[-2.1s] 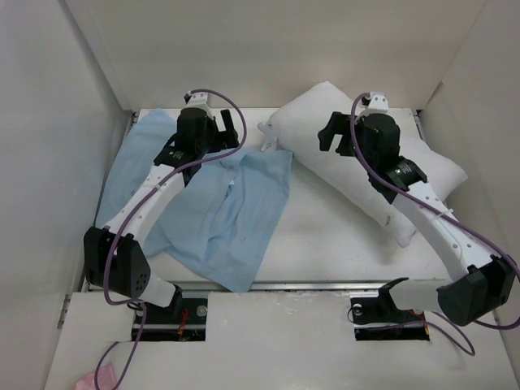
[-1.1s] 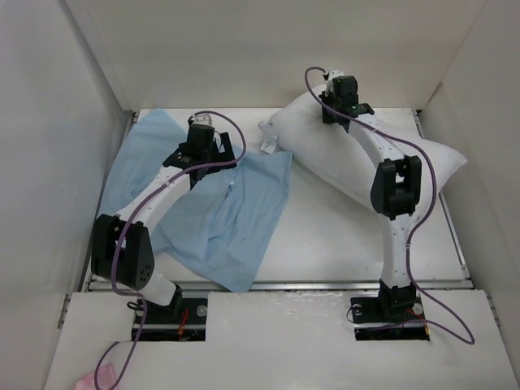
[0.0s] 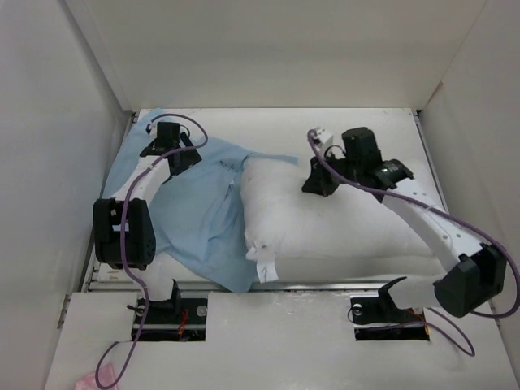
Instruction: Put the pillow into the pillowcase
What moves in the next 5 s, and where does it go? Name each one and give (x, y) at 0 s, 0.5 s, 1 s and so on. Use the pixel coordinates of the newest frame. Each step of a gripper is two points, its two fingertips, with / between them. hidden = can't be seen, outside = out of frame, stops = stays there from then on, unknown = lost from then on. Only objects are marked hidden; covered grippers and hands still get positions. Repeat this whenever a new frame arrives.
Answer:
white pillow: (335, 211) (348, 204) (371, 190) (388, 184) (386, 185) (384, 187) (381, 189) (376, 194) (371, 199) (355, 192) (338, 183)
light blue pillowcase: (195, 199) (200, 185) (206, 173) (207, 174) (206, 171) (204, 169) (203, 167) (201, 165) (199, 164) (196, 166) (192, 168)
robot's left gripper: (173, 175)/(196, 162) (186, 173)/(211, 161) (220, 167)/(246, 165) (243, 161)/(267, 166) (248, 165)/(261, 168) (247, 182)/(247, 182) (246, 153)/(249, 154) (244, 156)/(244, 157) (237, 137)/(238, 137) (241, 154)/(242, 154) (241, 151)/(242, 152)
robot's right gripper: (302, 188)/(302, 188) (307, 173)/(307, 173) (331, 157)/(331, 157) (374, 135)/(374, 135) (374, 137)/(374, 137) (370, 139)/(370, 139) (361, 143)/(361, 143) (337, 158)/(337, 158) (331, 162)/(331, 162) (325, 150)/(325, 150) (287, 132)/(287, 132)

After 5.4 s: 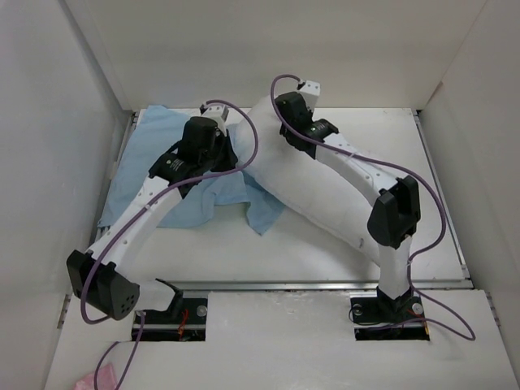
white pillow: (325, 175) (317, 192) (313, 193) (312, 192) (312, 193) (323, 209) (333, 217) (336, 219) (341, 222) (340, 222) (330, 213)
light blue pillowcase: (188, 171) (183, 183) (181, 197) (181, 197) (181, 197) (183, 200) (189, 211) (190, 212) (192, 208) (191, 205) (190, 195)
robot's left gripper: (237, 159)/(237, 159) (236, 167)/(239, 167) (191, 158)/(221, 149) (206, 170)/(226, 165) (220, 173)/(221, 173) (225, 162)/(225, 162) (214, 165)/(233, 162) (237, 203)/(238, 203) (235, 131)/(235, 131) (238, 135)/(239, 135) (254, 130)/(255, 130)
robot's right gripper: (293, 124)/(293, 124) (264, 169)/(265, 169) (271, 156)/(297, 152) (243, 137)/(265, 127) (247, 155)/(247, 155) (270, 168)/(270, 168) (280, 179)/(280, 179) (283, 178)/(283, 178) (286, 185)/(286, 185) (275, 195)/(275, 195) (259, 192)/(259, 192)

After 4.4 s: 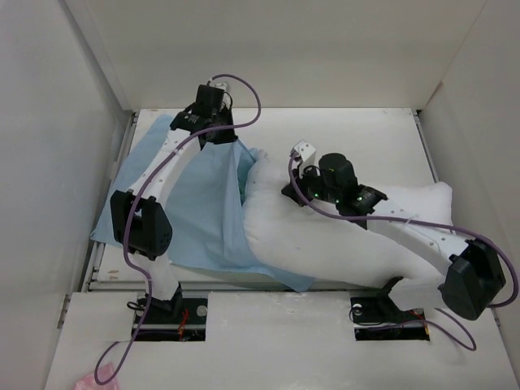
white pillow: (342, 223) (332, 215) (322, 207) (319, 204) (316, 200) (314, 197) (314, 196) (314, 196) (310, 193) (317, 187) (318, 187)
light blue pillowcase: (191, 207) (190, 197) (189, 187) (190, 183) (190, 180) (191, 176) (192, 175) (193, 173) (193, 171) (208, 160) (206, 174)
robot's left gripper: (235, 138)/(235, 138) (249, 134)/(249, 134) (258, 139)/(259, 139) (290, 140)/(291, 140) (295, 135)/(295, 135) (240, 128)/(269, 126) (204, 172)/(232, 164) (206, 174)/(211, 172) (214, 169)/(215, 169) (272, 167)/(273, 167) (261, 178)/(287, 181)
robot's right gripper: (281, 191)/(281, 191) (268, 194)/(268, 194) (265, 155)/(265, 155) (265, 132)/(265, 132) (267, 138)/(267, 138) (281, 130)/(294, 132) (263, 165)/(282, 150) (244, 186)/(261, 164) (243, 161)/(243, 161) (259, 126)/(259, 126) (249, 142)/(263, 140)

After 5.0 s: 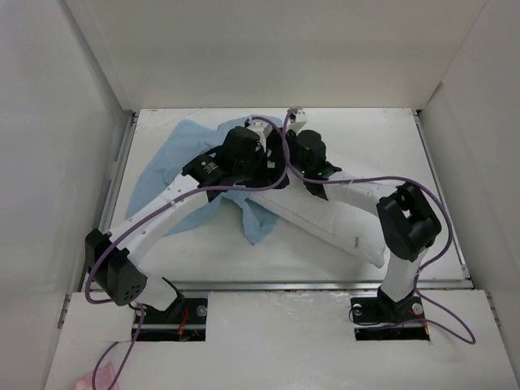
white pillow: (318, 187) (316, 193) (314, 197) (312, 197) (310, 198) (307, 206) (312, 205) (317, 203) (317, 203) (318, 198) (323, 198)
light blue pillowcase: (206, 175) (202, 178) (199, 181) (199, 181) (197, 180) (217, 161) (234, 145) (240, 146) (248, 145) (249, 145) (253, 145)
robot's left gripper: (261, 178)/(287, 181) (232, 127)/(266, 124) (244, 126)/(272, 132) (248, 136)/(250, 137) (248, 125)/(249, 125) (294, 120)/(295, 121) (302, 152)/(303, 152) (259, 149)/(289, 153) (207, 198)/(233, 190) (222, 193)/(246, 188) (248, 174)/(250, 174)
robot's right gripper: (249, 142)/(263, 140) (287, 132)/(311, 127) (287, 142)/(309, 134) (283, 142)/(304, 134) (276, 147)/(276, 147) (274, 142)/(274, 142) (295, 132)/(295, 132) (312, 128)/(336, 132) (259, 163)/(283, 148) (275, 157)/(276, 157) (282, 154)/(282, 154)

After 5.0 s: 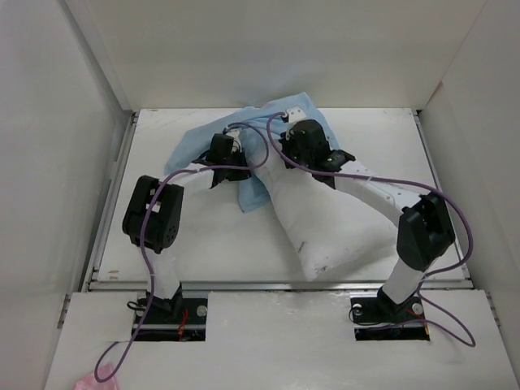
white pillow: (323, 198) (307, 177) (307, 168) (311, 177) (309, 190) (280, 190) (252, 189) (226, 188) (222, 191) (230, 182) (246, 165)
light blue pillowcase: (253, 145) (238, 135) (246, 135) (252, 135) (255, 143) (265, 147) (275, 151) (284, 154) (277, 152) (285, 153) (305, 158)
robot's left gripper: (250, 175)/(251, 175) (278, 176)/(278, 176) (293, 188)/(294, 188) (288, 180)/(291, 182) (262, 185)/(286, 188) (249, 149)/(278, 150) (247, 166)/(271, 165) (233, 139)/(261, 141) (245, 165)/(273, 177) (267, 172)/(268, 172) (276, 143)/(277, 144)
robot's right gripper: (282, 154)/(282, 154) (298, 122)/(298, 122) (301, 118)/(301, 118) (298, 116)/(307, 122) (289, 115)/(314, 119) (310, 151)/(333, 156) (272, 182)/(291, 175) (280, 167)/(301, 161) (318, 163)/(341, 167) (312, 186)/(332, 189) (304, 163)/(304, 163)

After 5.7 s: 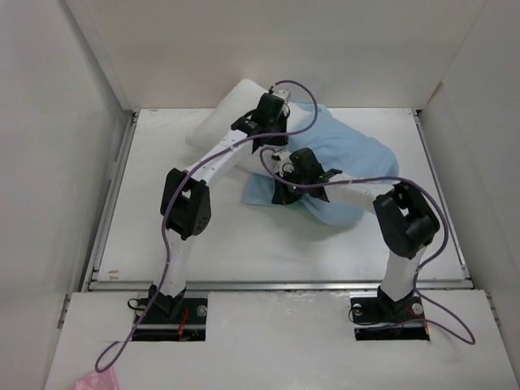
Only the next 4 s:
white pillow: (270, 141) (273, 147) (267, 159) (255, 169) (245, 175) (240, 179) (240, 182) (240, 181) (240, 174)
light blue pillowcase: (333, 165) (333, 166) (327, 172) (320, 170) (316, 165) (315, 166) (312, 166) (306, 161) (297, 147)
robot's left gripper: (285, 140)/(286, 140) (285, 146)/(286, 146) (282, 154)/(283, 155) (276, 155)/(278, 155) (273, 149)/(274, 149) (267, 152)/(269, 152) (268, 144)/(294, 154) (258, 159)/(281, 181) (270, 155)/(291, 175)
robot's right gripper: (273, 201)/(273, 201) (290, 178)/(307, 170) (306, 143)/(328, 146) (295, 142)/(295, 142) (259, 128)/(259, 128) (268, 162)/(286, 160) (330, 152)/(355, 162) (320, 166)/(340, 178) (316, 123)/(335, 132)

